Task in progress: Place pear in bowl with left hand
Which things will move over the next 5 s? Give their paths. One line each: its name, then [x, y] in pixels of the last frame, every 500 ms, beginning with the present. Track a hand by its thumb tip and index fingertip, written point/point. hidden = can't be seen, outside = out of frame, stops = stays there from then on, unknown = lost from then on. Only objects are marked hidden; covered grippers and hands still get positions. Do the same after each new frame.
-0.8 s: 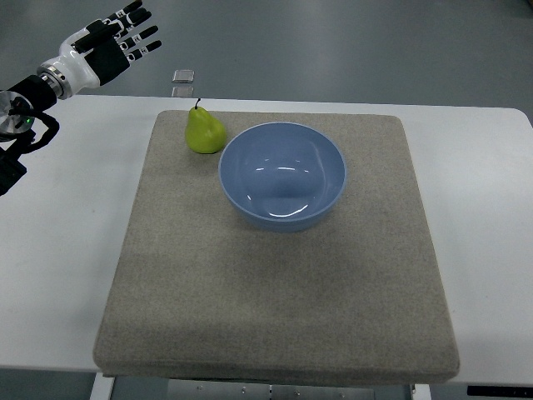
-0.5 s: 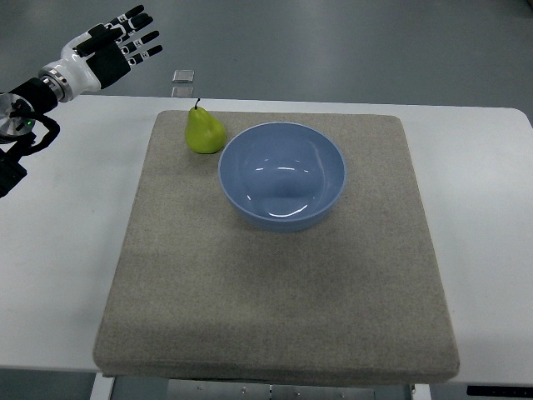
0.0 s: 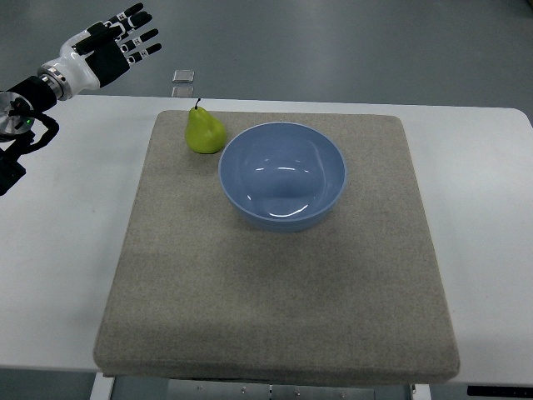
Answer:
green pear: [205, 132] [205, 132] [205, 132] [205, 132] [205, 132] [204, 129] [206, 110] [249, 100] [267, 139] [278, 166] [287, 182]
white and black robot hand: [149, 17]/[141, 5] [172, 76]/[165, 36] [183, 103]/[186, 59] [194, 130]/[207, 82] [205, 152]/[224, 105] [208, 153]/[224, 119] [212, 133]/[227, 103] [249, 130]/[276, 96] [263, 167]/[296, 139] [278, 186]/[320, 142] [281, 130]/[312, 67]

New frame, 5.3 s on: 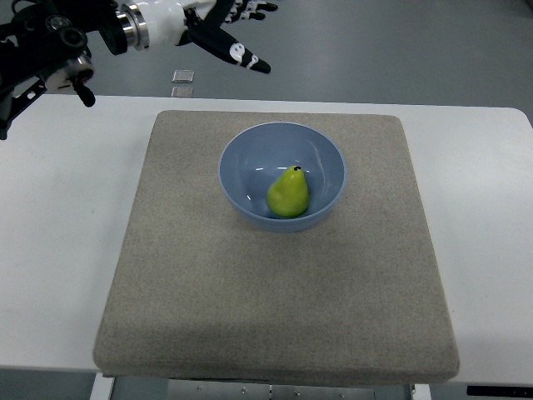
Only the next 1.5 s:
white and black robot hand: [269, 70]/[277, 7] [171, 18]/[168, 1] [120, 23]/[113, 10] [124, 40]/[124, 31]

